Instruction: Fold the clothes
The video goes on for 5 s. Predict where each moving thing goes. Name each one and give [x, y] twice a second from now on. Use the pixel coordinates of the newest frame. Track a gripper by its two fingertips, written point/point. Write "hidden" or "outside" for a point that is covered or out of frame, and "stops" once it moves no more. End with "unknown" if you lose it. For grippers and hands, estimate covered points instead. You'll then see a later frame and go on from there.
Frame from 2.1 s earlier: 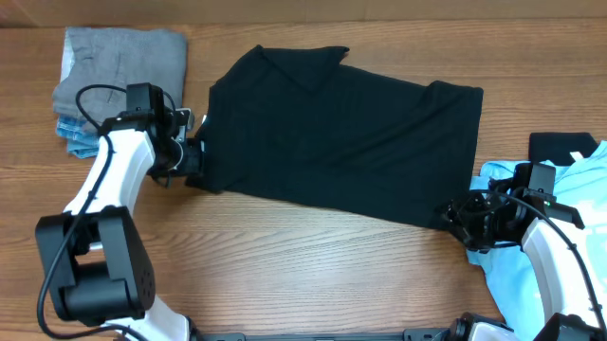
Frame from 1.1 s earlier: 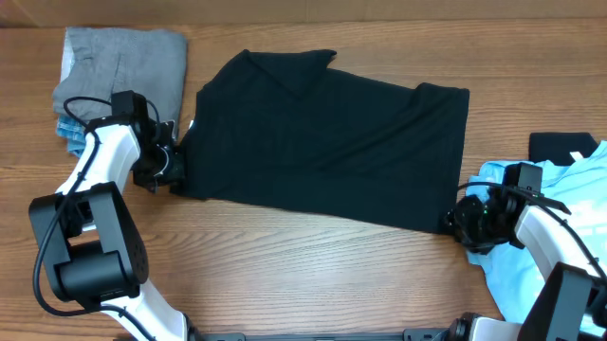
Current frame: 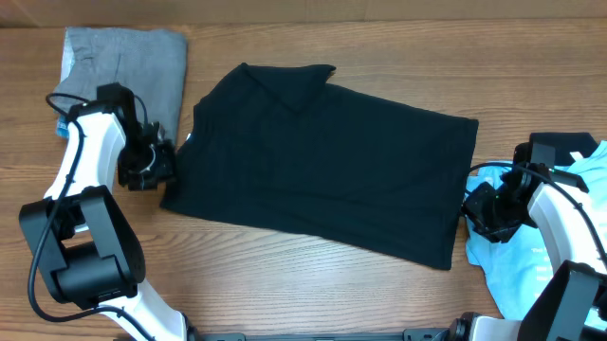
black t-shirt: [322, 163] [322, 163] [322, 163] [324, 163] [328, 164] [330, 164] stops
robot's left gripper: [158, 188]/[178, 183] [168, 166]/[189, 160] [176, 163]/[197, 157] [175, 161]/[196, 156] [175, 161]/[196, 156] [198, 139]/[223, 138] [214, 146]/[239, 150] [221, 147]/[238, 149] [219, 147]/[237, 148] [224, 150]/[230, 150] [218, 126]/[218, 126]
robot's right gripper: [458, 215]/[473, 230] [444, 215]/[455, 225] [441, 215]/[450, 224] [444, 215]/[444, 215] [462, 217]/[462, 217] [466, 214]/[466, 215] [465, 218]/[465, 218] stops

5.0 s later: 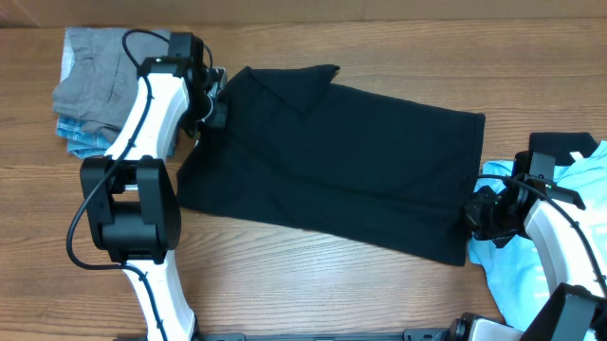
robot's left gripper: [218, 126]/[218, 126] [200, 122]/[228, 124] [192, 125]/[221, 124] [258, 121]/[277, 128] [260, 139]/[272, 143] [254, 133]/[277, 141] [260, 143]/[281, 151] [269, 150]/[269, 150] [264, 148]/[284, 155] [267, 155]/[275, 158] [272, 147]/[272, 147]
robot's right gripper: [465, 221]/[465, 222] [462, 211]/[473, 224] [444, 208]/[455, 219] [435, 203]/[445, 212] stops

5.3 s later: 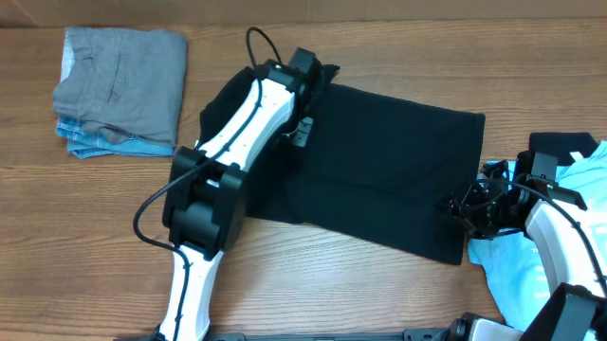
black t-shirt: [334, 161] [334, 161] [334, 161] [334, 161] [334, 161] [334, 161] [335, 162] [340, 165] [342, 166] [342, 166] [317, 172]
robot's left gripper: [281, 142]/[285, 144] [250, 143]/[272, 152] [198, 148]/[219, 146] [212, 164]/[228, 164] [203, 172]/[218, 172] [184, 161]/[204, 161] [184, 174]/[203, 173] [189, 190]/[207, 189] [192, 187]/[211, 185] [191, 171]/[213, 169] [182, 184]/[182, 184]
robot's right gripper: [436, 205]/[447, 214] [441, 217]/[458, 233] [439, 240]/[451, 255] [464, 242]/[466, 244] [450, 236]/[463, 253] [452, 255]/[454, 258] [446, 256]/[462, 283] [464, 265]/[464, 265] [462, 240]/[476, 262] [473, 202]/[486, 226] [469, 198]/[482, 222]

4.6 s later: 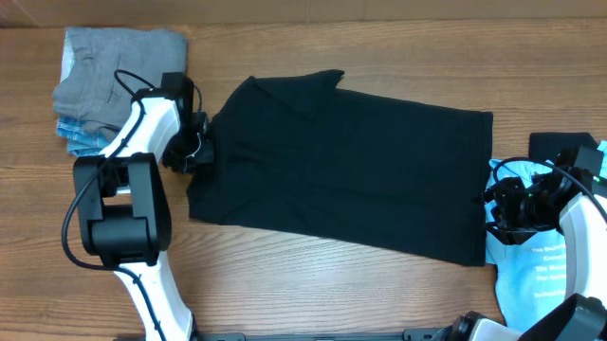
black t-shirt: [342, 166] [310, 173] stops
robot's left gripper: [196, 172]/[207, 171] [174, 187]/[175, 187] [169, 139]/[195, 135] [226, 102]/[259, 105] [241, 99]/[275, 105] [241, 99]/[275, 105] [241, 98]/[275, 105] [258, 117]/[288, 126] [268, 118]/[281, 123] [266, 112]/[266, 112] [233, 108]/[233, 108]
robot's right gripper: [471, 200]/[484, 224] [468, 197]/[482, 221] [462, 167]/[477, 186] [451, 99]/[471, 117] [451, 98]/[472, 114] [442, 111]/[451, 116] [454, 116]/[455, 116] [455, 119]/[455, 119] [454, 120]/[454, 120] [455, 120]/[455, 120] [463, 121]/[463, 121]

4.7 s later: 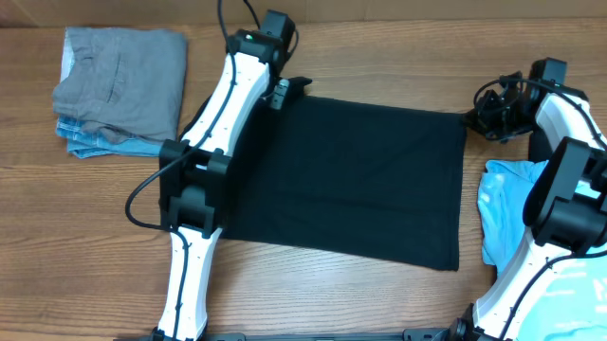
black t-shirt: [313, 174] [315, 177] [313, 182] [311, 191] [310, 198] stops
robot's left gripper: [255, 100]/[255, 100] [224, 104]/[224, 104] [223, 119]/[223, 119] [212, 140]/[213, 140] [193, 171]/[193, 171] [187, 176]/[187, 176] stops
robot's right gripper: [463, 121]/[463, 121] [463, 123]/[463, 123] [470, 144]/[470, 144] [470, 159]/[470, 159] [468, 179]/[468, 179] [456, 200]/[467, 206] [445, 189]/[459, 198] [460, 201]/[460, 201] [447, 215]/[461, 225] [442, 198]/[462, 214] [458, 225]/[458, 225]

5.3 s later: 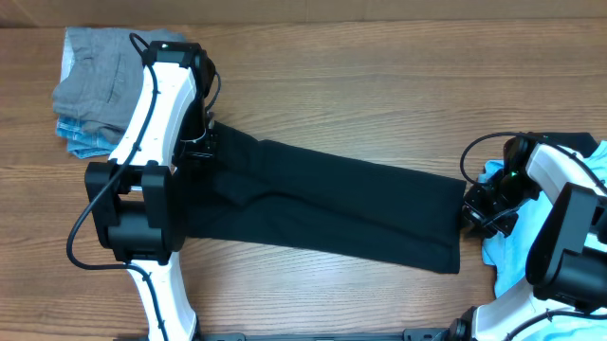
robot's left gripper: [191, 177]/[191, 177] [192, 180]/[213, 181] [251, 197]/[263, 203] [239, 199]/[251, 207] [247, 201]/[247, 201] [260, 218]/[264, 219] [246, 205]/[270, 213] [218, 202]/[227, 202] [213, 202]/[222, 202] [213, 205]/[220, 205] [175, 210]/[185, 209]
robot's right gripper: [457, 231]/[465, 237] [453, 218]/[462, 226] [449, 212]/[460, 222] [449, 212]/[460, 221] [449, 212]/[460, 222] [449, 212]/[460, 222] [449, 205]/[462, 216] [450, 216]/[468, 233] [424, 222]/[431, 231] [447, 206]/[447, 206] [442, 202]/[457, 217]

